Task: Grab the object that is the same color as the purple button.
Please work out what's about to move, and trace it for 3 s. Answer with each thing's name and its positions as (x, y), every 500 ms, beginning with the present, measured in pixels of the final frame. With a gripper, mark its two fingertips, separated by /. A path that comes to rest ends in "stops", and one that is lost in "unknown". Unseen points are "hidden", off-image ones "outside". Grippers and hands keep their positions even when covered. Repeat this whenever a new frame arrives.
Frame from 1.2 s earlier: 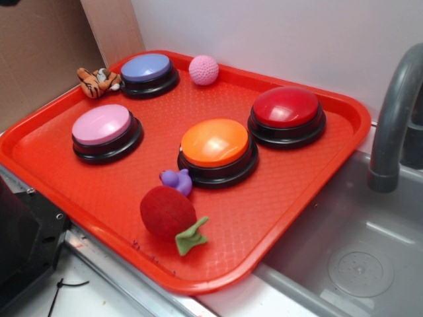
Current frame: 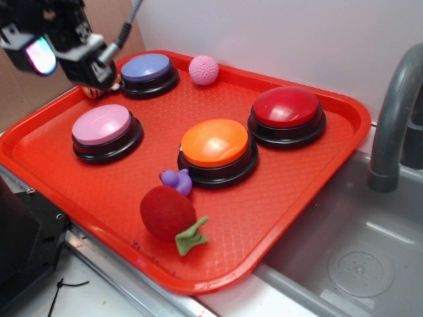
purple rubber duck: (176, 182) (176, 182) (176, 182) (168, 183) (160, 183) (129, 155) (75, 91)
robot's right gripper: (54, 72)/(99, 78) (97, 123)/(145, 128) (140, 159)/(187, 171) (166, 187)/(210, 199) (168, 188)/(200, 197) (137, 163)/(167, 167) (77, 87)/(105, 94)

